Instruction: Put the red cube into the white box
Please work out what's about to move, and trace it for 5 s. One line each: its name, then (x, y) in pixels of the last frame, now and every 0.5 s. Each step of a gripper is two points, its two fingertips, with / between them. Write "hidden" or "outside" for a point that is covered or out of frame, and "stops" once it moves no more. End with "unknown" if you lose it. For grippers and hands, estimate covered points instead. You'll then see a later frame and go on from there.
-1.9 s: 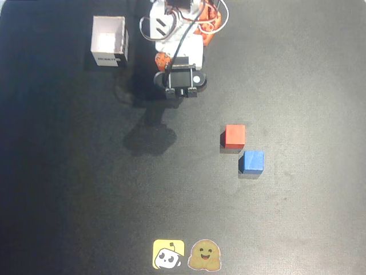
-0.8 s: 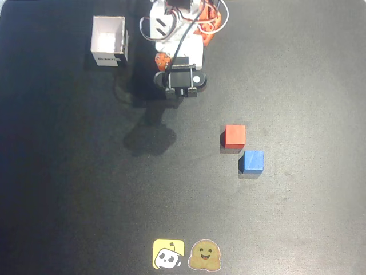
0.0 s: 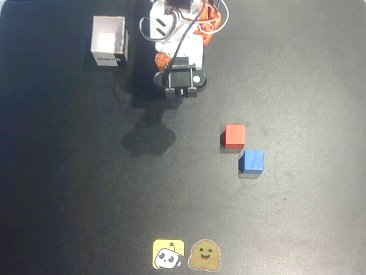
gripper: (180, 97)/(180, 97) (180, 97)/(180, 97) (193, 104)/(193, 104) (224, 124)/(223, 125) (234, 128)/(232, 128) (239, 125)/(236, 125) (244, 128)/(232, 127) (247, 132)/(227, 131) (253, 136)/(233, 135) (253, 141)/(233, 140) (249, 143)/(237, 143)

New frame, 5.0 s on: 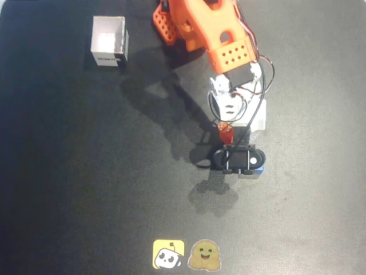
red cube: (232, 136) (220, 135) (203, 126) (166, 115) (125, 86) (98, 63) (102, 46) (101, 32) (102, 28) (104, 32) (111, 42)
gripper: (249, 143)/(237, 143) (239, 141)/(228, 140) (218, 135)/(206, 135) (183, 129)/(170, 128) (134, 111)/(121, 107) (101, 79)/(90, 73) (112, 58)/(102, 52) (110, 42)/(100, 34) (112, 38)/(102, 30) (111, 38)/(95, 28) (108, 35)/(108, 34)

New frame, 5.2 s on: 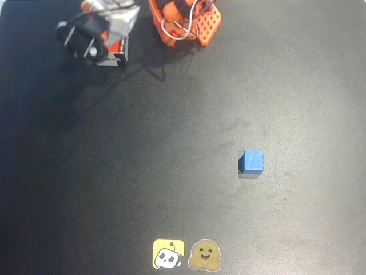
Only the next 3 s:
gripper: (106, 46)/(105, 46) (123, 90)/(123, 90) (178, 106)/(177, 106) (181, 95)/(181, 95) stops

